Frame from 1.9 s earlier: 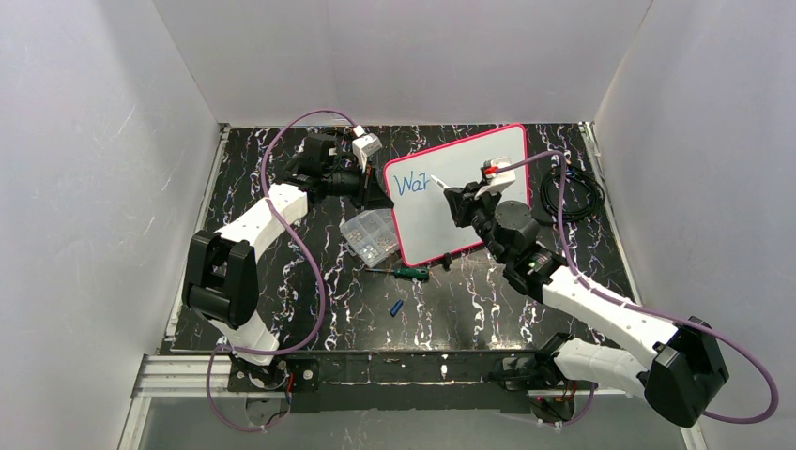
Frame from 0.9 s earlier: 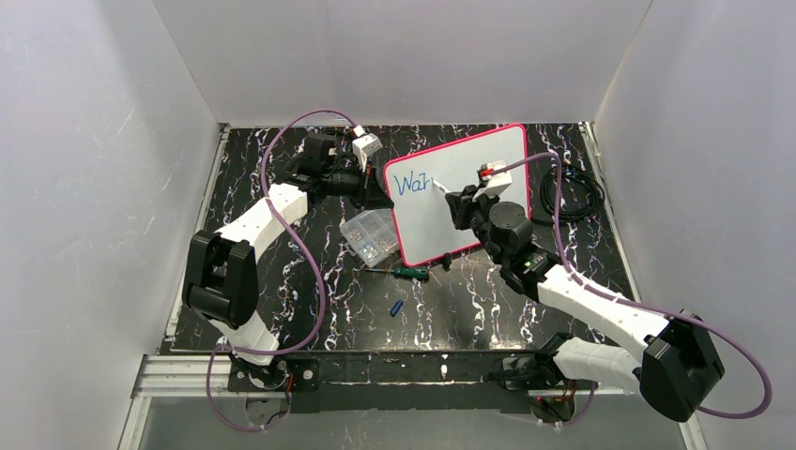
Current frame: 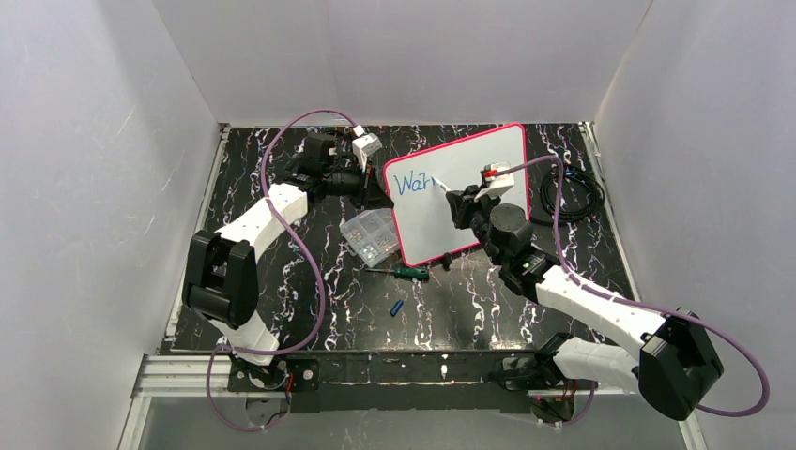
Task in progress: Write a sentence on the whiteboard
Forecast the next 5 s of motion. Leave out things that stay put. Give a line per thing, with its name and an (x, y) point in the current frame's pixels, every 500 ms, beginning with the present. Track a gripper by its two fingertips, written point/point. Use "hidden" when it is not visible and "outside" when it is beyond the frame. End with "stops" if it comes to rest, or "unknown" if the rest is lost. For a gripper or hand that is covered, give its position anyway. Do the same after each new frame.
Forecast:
white marker pen: (445, 190) (449, 188) (451, 195) (450, 193) (450, 187) (454, 186) (455, 188) (457, 190) (459, 188) (464, 186) (462, 183)
robot's right gripper: (451, 191)/(453, 191) (454, 189)/(456, 189) (456, 197)/(458, 197) (455, 195)/(457, 194) (454, 189)/(456, 189) (459, 187)/(461, 187) (461, 196)/(463, 196) (463, 194)/(465, 194) (462, 191)/(464, 191) (468, 187)/(471, 187) (467, 184)/(469, 184)

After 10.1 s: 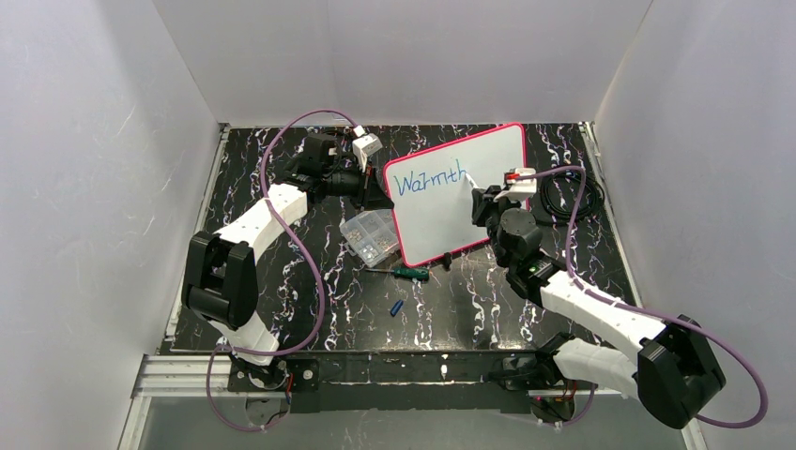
white marker pen: (474, 185) (483, 184) (494, 177) (491, 179) (491, 183) (492, 175) (491, 172) (498, 167) (496, 171) (495, 180) (496, 184)
robot's right gripper: (477, 188)/(480, 188) (481, 190)/(483, 190) (496, 178)/(498, 178) (494, 178)/(497, 178) (495, 187)/(497, 187) (497, 180)/(499, 180) (493, 173)/(495, 173) (502, 169)/(504, 170) (499, 173)/(501, 173) (498, 182)/(501, 182) (498, 187)/(501, 187)

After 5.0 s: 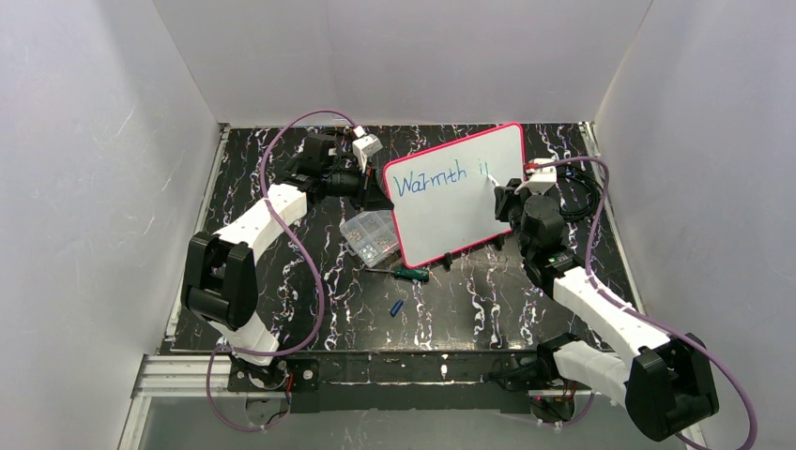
white marker pen: (496, 184) (495, 175) (499, 173) (499, 175) (497, 183) (480, 195) (462, 207) (443, 216) (438, 219) (436, 220) (439, 231)
robot's right gripper: (498, 187)/(501, 187) (499, 178)/(501, 178) (501, 175)/(504, 176) (502, 180)/(504, 180) (503, 185)/(505, 185) (505, 190)/(507, 190) (472, 207)/(474, 206) (445, 218)/(447, 217) (444, 218)/(446, 218) (439, 219)/(441, 218) (443, 230)/(445, 229)

